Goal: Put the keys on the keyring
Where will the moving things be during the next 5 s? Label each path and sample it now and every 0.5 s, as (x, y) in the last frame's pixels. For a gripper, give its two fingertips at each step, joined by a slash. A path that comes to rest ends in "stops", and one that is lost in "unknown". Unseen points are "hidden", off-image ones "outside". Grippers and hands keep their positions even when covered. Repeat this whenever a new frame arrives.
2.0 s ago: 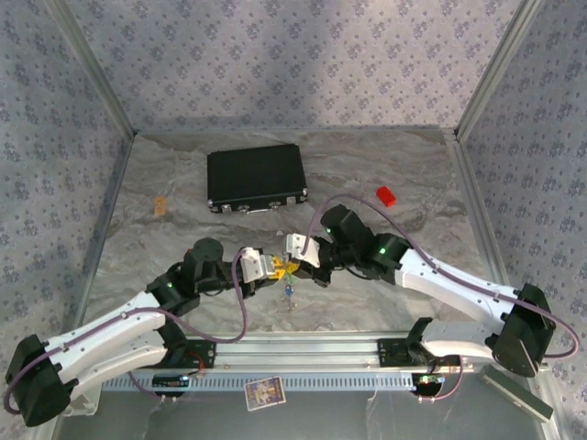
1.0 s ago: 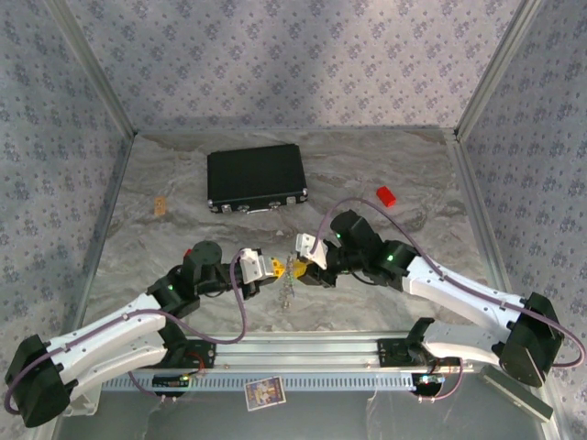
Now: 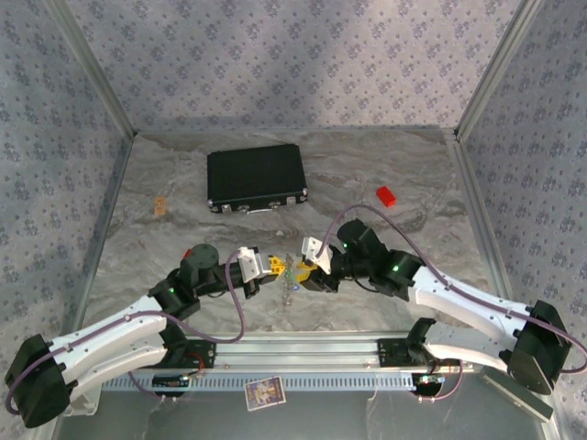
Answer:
key with blue tag: (294, 286) (288, 288) (290, 287) (292, 286) (291, 285) (290, 285) (287, 284) (280, 284) (280, 289) (283, 285) (286, 287)

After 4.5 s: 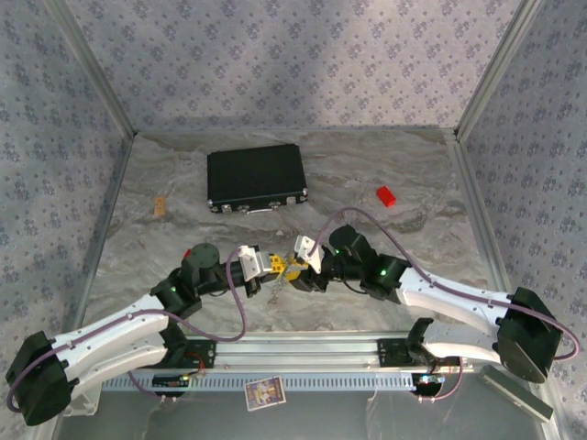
key with green tag: (285, 271) (287, 271) (295, 267) (296, 266) (294, 266) (292, 267) (292, 268) (293, 267) (295, 264) (293, 264) (289, 269)
robot's right gripper: (286, 277)/(290, 264) (288, 273)/(291, 266) (296, 264)/(296, 264) (296, 266)/(296, 266) (291, 273)/(293, 267) (287, 273)/(289, 264) (289, 266)/(289, 266) (291, 265)/(291, 265) (299, 261)/(299, 260) (298, 260)/(298, 260) (294, 271)/(298, 261)

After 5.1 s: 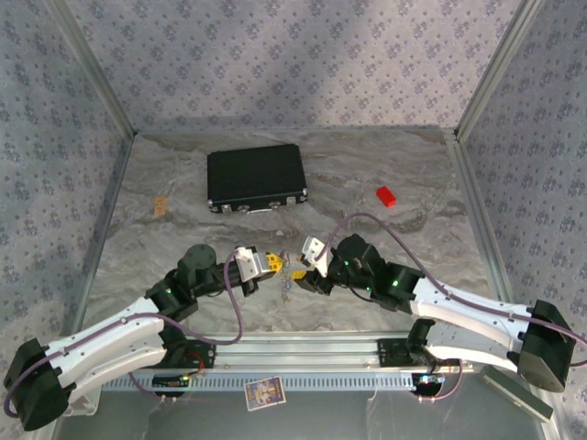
large metal keyring plate with small rings: (285, 278) (279, 279) (279, 275) (285, 269) (292, 263) (277, 253) (232, 282) (253, 277) (271, 277) (276, 277) (277, 277)
key with green tag: (288, 270) (283, 269) (283, 267) (289, 262) (295, 257) (279, 246) (239, 256) (271, 254) (302, 259) (313, 261) (317, 261)
key with blue tag: (288, 283) (280, 283) (276, 281) (287, 274) (299, 267) (284, 258) (244, 268) (268, 268) (304, 272) (310, 270) (310, 270)
robot's left gripper: (282, 262)/(282, 262) (281, 262)/(281, 262) (280, 261)/(280, 261) (279, 259)/(279, 259) (279, 252)/(282, 260) (233, 228)/(250, 245) (169, 221)/(196, 228) (167, 225)/(195, 229) (168, 227)/(197, 228) (160, 225)/(192, 222) (159, 230)/(189, 226)
robot's right gripper: (292, 273)/(298, 261) (284, 274)/(290, 260) (281, 268)/(286, 258) (287, 258)/(287, 258) (292, 252)/(292, 252) (283, 237)/(283, 236) (233, 251)/(233, 251) (276, 245)/(276, 244) (311, 257)/(312, 253) (336, 240)/(345, 227) (396, 224)/(411, 224)

